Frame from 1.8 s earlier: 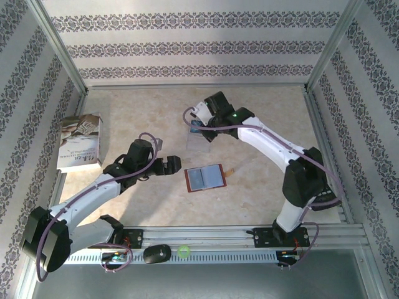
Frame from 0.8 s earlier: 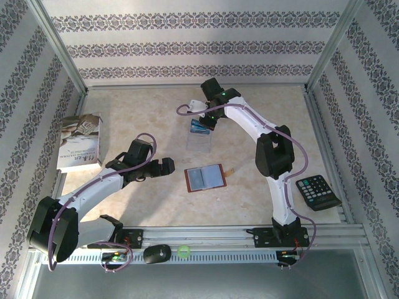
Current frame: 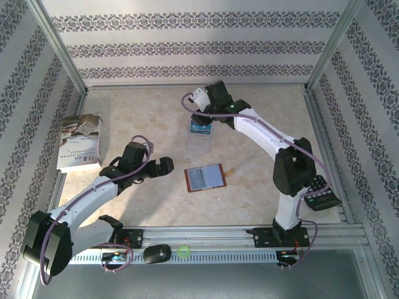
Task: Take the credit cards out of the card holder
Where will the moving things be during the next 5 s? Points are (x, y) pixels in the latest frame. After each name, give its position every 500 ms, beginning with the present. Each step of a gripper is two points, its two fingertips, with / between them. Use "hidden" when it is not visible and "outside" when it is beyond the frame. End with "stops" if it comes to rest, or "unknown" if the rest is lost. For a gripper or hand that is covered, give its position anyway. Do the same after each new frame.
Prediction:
brown card holder: (205, 178) (205, 178) (205, 178) (201, 179) (198, 181) (196, 182) (198, 182) (199, 182) stops
blue credit card: (201, 125) hidden hidden hidden (186, 181) (187, 181) (189, 180) (190, 180) stops
robot's left gripper: (153, 169)/(171, 165) (151, 172)/(169, 168) (151, 175)/(169, 170) (157, 174)/(169, 171) (177, 178)/(178, 178) (185, 179)/(186, 178) (186, 181)/(186, 181) (190, 180)/(192, 180) (207, 184)/(210, 184) (200, 180)/(205, 180) (185, 173)/(190, 173)
robot's right gripper: (195, 117)/(201, 111) (195, 174)/(202, 168) (193, 187)/(199, 182) (191, 183)/(191, 183) (189, 185)/(189, 185) (189, 182)/(189, 182) (199, 182)/(200, 182) (212, 175)/(222, 174) (220, 174)/(229, 174) (212, 175)/(215, 175) (205, 191)/(205, 191)

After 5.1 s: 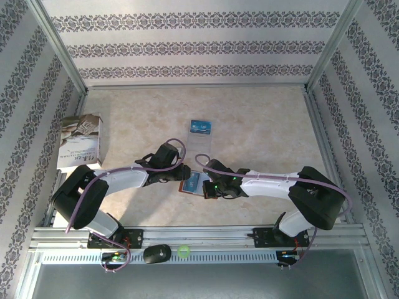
brown card holder: (200, 184) (201, 183) (202, 182) (203, 181) (205, 180) (207, 180) (208, 180) stops
blue credit card: (192, 182) (193, 182) (193, 181) (194, 181) (196, 181) (197, 181) (199, 182) stops
robot's left gripper: (185, 174)/(189, 174) (181, 173)/(188, 173) (177, 175)/(186, 175) (177, 174)/(185, 175) (177, 174)/(185, 175) (181, 178)/(188, 179) (181, 179)/(188, 179) (181, 178)/(190, 179) (193, 181)/(199, 183) (188, 177)/(193, 178) (186, 173)/(196, 175)
robot's right gripper: (206, 191)/(206, 191) (208, 185)/(211, 184) (190, 182)/(196, 182) (193, 184)/(198, 185) (197, 183)/(202, 184) (199, 183)/(204, 183) (206, 183)/(211, 183) (212, 179)/(219, 178) (219, 175)/(224, 174) (218, 183)/(221, 183) (209, 179)/(217, 178)

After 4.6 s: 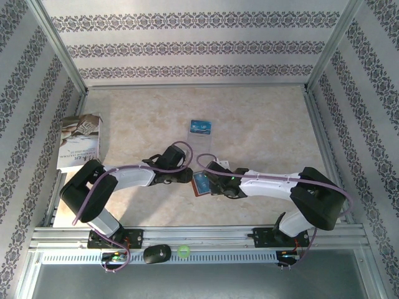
brown card holder: (211, 181) (210, 182) (209, 182) (205, 184) (205, 183) (204, 185) (204, 187) (206, 188) stops
robot's left gripper: (186, 175)/(191, 176) (182, 172)/(193, 175) (168, 172)/(182, 173) (173, 175)/(184, 177) (184, 182)/(194, 185) (184, 183)/(190, 184) (186, 182)/(190, 183) (188, 184)/(189, 185) stops
robot's right gripper: (217, 185)/(219, 185) (206, 180)/(214, 179) (204, 185)/(211, 184) (199, 186)/(206, 185) (207, 180)/(212, 179) (201, 184)/(203, 184) (199, 184)/(203, 184) (203, 186)/(206, 187) stops

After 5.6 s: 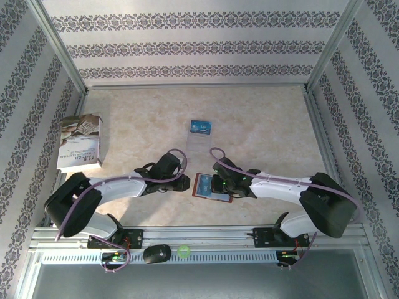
blue credit card: (204, 186) (204, 186) (204, 186) (203, 186) (203, 186) (203, 187) (203, 187) (203, 187) (213, 187) stops
robot's left gripper: (184, 183)/(188, 184) (200, 176)/(202, 176) (198, 181)/(199, 181) (200, 180)/(201, 181) (198, 182)/(198, 182) stops
robot's right gripper: (214, 186)/(215, 186) (212, 183)/(214, 183) (209, 187)/(212, 187) (208, 187)/(211, 187) (208, 188)/(212, 188) (209, 186)/(212, 188) (209, 188)/(212, 189) (209, 188)/(209, 188) (218, 189)/(218, 189) (222, 185)/(222, 185) (218, 187)/(219, 187)

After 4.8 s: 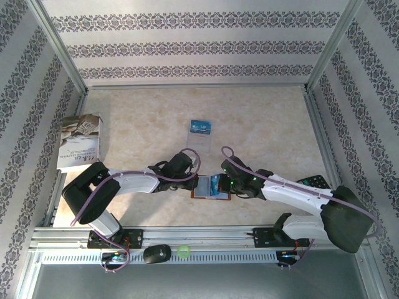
robot's left gripper: (196, 182)/(197, 182) (196, 182)/(197, 182) (193, 181)/(200, 182) (174, 162)/(192, 164) (159, 166)/(178, 165) (155, 169)/(174, 167) (155, 170)/(174, 167) (156, 169)/(175, 167) (157, 169)/(175, 165) (157, 173)/(174, 170) (158, 175)/(174, 171)
robot's right gripper: (221, 185)/(221, 185) (212, 185)/(216, 186) (218, 182)/(218, 182) (209, 137)/(209, 137) (200, 122)/(200, 122) (203, 120)/(203, 120) (204, 124)/(204, 124) (202, 122)/(204, 117) (193, 124)/(200, 119) (197, 182)/(204, 177) (193, 190)/(200, 184)

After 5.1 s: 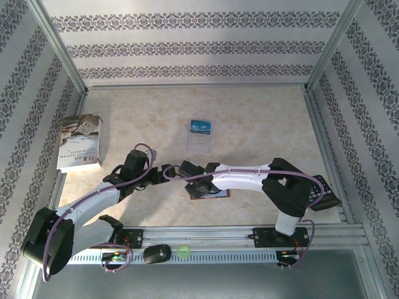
brown card holder: (209, 186) (203, 185) (199, 185) (199, 185) (200, 184) stops
robot's left gripper: (158, 175)/(174, 172) (162, 176)/(174, 174) (180, 182)/(181, 182) (184, 183)/(184, 183) (186, 182)/(186, 182) (187, 181)/(187, 181) (188, 181)/(188, 181) (187, 180)/(190, 180) stops
robot's right gripper: (194, 191)/(200, 186) (190, 185)/(190, 185) (188, 185)/(188, 185) (189, 186)/(189, 185) (195, 182)/(196, 182) (204, 176)/(210, 175) (212, 187)/(214, 187) (204, 178)/(208, 177) (199, 182)/(203, 182) (199, 181)/(207, 178) (199, 182)/(207, 179)

